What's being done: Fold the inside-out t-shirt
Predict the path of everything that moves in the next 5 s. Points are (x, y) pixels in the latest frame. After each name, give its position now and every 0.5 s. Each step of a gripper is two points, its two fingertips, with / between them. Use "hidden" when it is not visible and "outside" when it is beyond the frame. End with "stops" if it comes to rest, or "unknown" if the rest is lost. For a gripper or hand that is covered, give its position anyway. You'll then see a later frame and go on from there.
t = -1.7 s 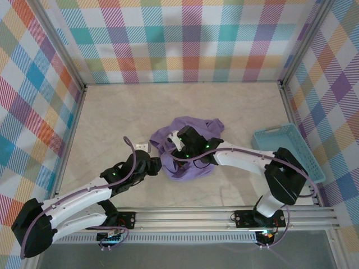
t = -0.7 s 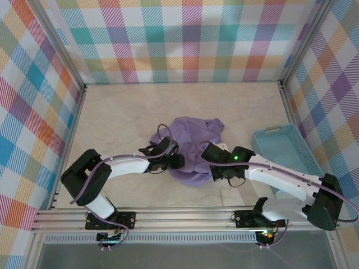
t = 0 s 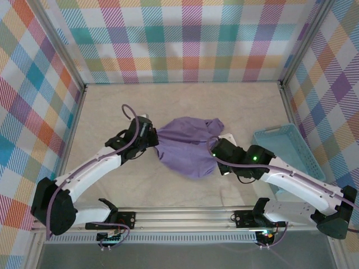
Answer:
purple t-shirt: (189, 146) (185, 147) (180, 149) stops
robot's left gripper: (153, 135)/(153, 135) (133, 132)/(134, 132) (128, 153)/(140, 149) (138, 163)/(150, 159) (159, 159)/(170, 159) (161, 158)/(164, 158) (157, 155)/(161, 155) (168, 161)/(173, 161) (175, 159)/(181, 159) (183, 158)/(185, 158) (189, 160)/(191, 159)
robot's right gripper: (226, 158)/(227, 158) (213, 145)/(213, 144) (175, 151)/(176, 150) (174, 150)/(183, 146) (188, 161)/(198, 159) (183, 161)/(189, 159) (181, 156)/(182, 156) (177, 156)/(177, 156) (184, 156)/(184, 156) (193, 156)/(196, 157) (195, 158)/(199, 159)

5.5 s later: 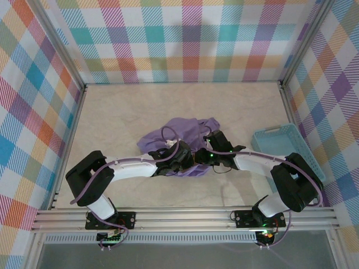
purple t-shirt: (181, 147) (181, 147) (181, 147) (178, 146) (169, 145) (164, 147) stops
robot's left gripper: (185, 161)/(190, 160) (187, 160)/(188, 160) (189, 162)/(189, 162) (165, 152)/(165, 152) (113, 147)/(113, 147) (109, 149)/(109, 149) (111, 148)/(111, 148) (112, 139)/(112, 139) (115, 137)/(115, 137) stops
robot's right gripper: (195, 158)/(199, 159) (195, 158)/(198, 159) (193, 156)/(198, 156) (195, 147)/(206, 147) (208, 149)/(220, 151) (197, 143)/(205, 144) (196, 151)/(201, 151) (203, 137)/(204, 137) (193, 157)/(198, 156) (191, 154)/(198, 152) (195, 150)/(195, 149)

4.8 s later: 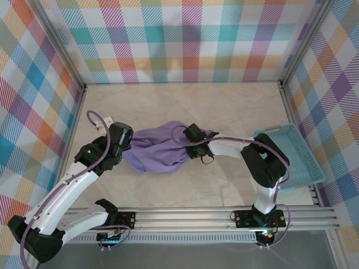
purple t-shirt: (163, 147) (160, 146) (164, 132) (170, 142) (191, 117) (181, 131) (173, 143) (176, 143) (185, 143) stops
robot's left gripper: (115, 137)/(115, 137) (111, 130)/(111, 130) (102, 101)/(102, 101) (113, 107)/(113, 107) (140, 71)/(140, 71) (109, 123)/(109, 123) (115, 140)/(123, 135) (140, 142)/(148, 139) (173, 111)/(179, 109) (155, 132)/(170, 129) (182, 156)/(187, 156)
robot's right gripper: (192, 152)/(196, 150) (202, 144)/(202, 144) (222, 118)/(222, 117) (215, 127)/(216, 127) (238, 88)/(238, 88) (186, 162)/(192, 158) (199, 114)/(213, 114) (202, 118)/(202, 118) (181, 154)/(186, 154) (208, 132)/(219, 134) (212, 145)/(215, 146)

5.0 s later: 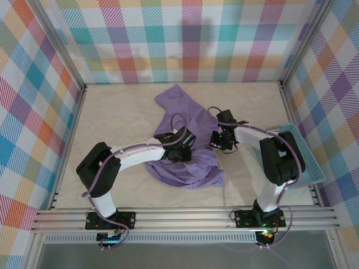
purple t-shirt: (183, 142) (183, 146) (184, 157) (185, 161) stops
robot's left gripper: (182, 156)/(187, 156) (163, 132)/(164, 132) (160, 127)/(160, 127) (160, 150)/(165, 151) (164, 148)/(172, 148) (161, 151)/(170, 149) (175, 155)/(184, 153) (181, 159)/(187, 159) (184, 165)/(184, 165) (180, 163)/(180, 163) (185, 169)/(185, 169)
robot's right gripper: (212, 145)/(215, 146) (219, 132)/(219, 132) (217, 124)/(217, 124) (216, 135)/(225, 135) (201, 140)/(211, 138) (195, 144)/(196, 143) (197, 169)/(199, 169) (194, 154)/(201, 152) (200, 144)/(200, 144) (197, 152)/(209, 149) (206, 142)/(207, 142)

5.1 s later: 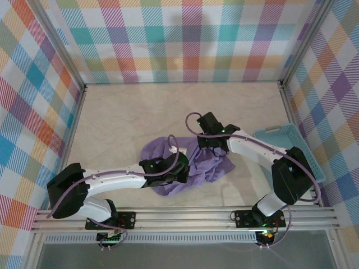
robot's left gripper: (186, 171)/(186, 171) (184, 170)/(184, 170) (183, 169)/(183, 169) (181, 167)/(181, 167) (173, 160)/(181, 162) (187, 159)/(199, 163) (190, 152)/(190, 152) (184, 149)/(184, 149) (189, 157)/(190, 157) (190, 157)/(191, 157) (187, 152)/(188, 152)
robot's right gripper: (205, 139)/(206, 139) (203, 144)/(211, 143) (195, 160)/(203, 158) (201, 154)/(201, 154) (205, 158)/(205, 158) (209, 165)/(210, 165) (210, 167)/(210, 167) (214, 176)/(215, 176) (210, 159)/(219, 159) (206, 160)/(210, 160) (210, 157)/(211, 157)

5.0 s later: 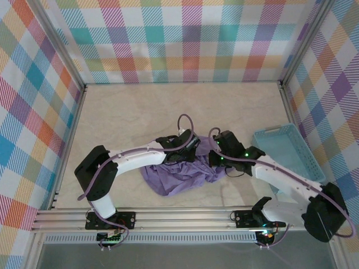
robot's left gripper: (187, 152)/(188, 152) (184, 146)/(184, 146) (181, 147)/(184, 148) (184, 152)/(191, 153) (189, 156)/(199, 156) (195, 161)/(196, 161) (197, 173)/(197, 173) (197, 175)/(197, 175) (196, 177)/(196, 177) (187, 175)/(193, 178) (185, 169)/(195, 172)
robot's right gripper: (210, 157)/(211, 157) (221, 162)/(221, 162) (221, 165)/(225, 165) (209, 159)/(220, 158) (213, 152)/(213, 152) (218, 161)/(218, 161) (222, 169)/(230, 170) (208, 171)/(215, 170) (212, 168)/(214, 167) (212, 162)/(212, 162) (222, 175)/(223, 175)

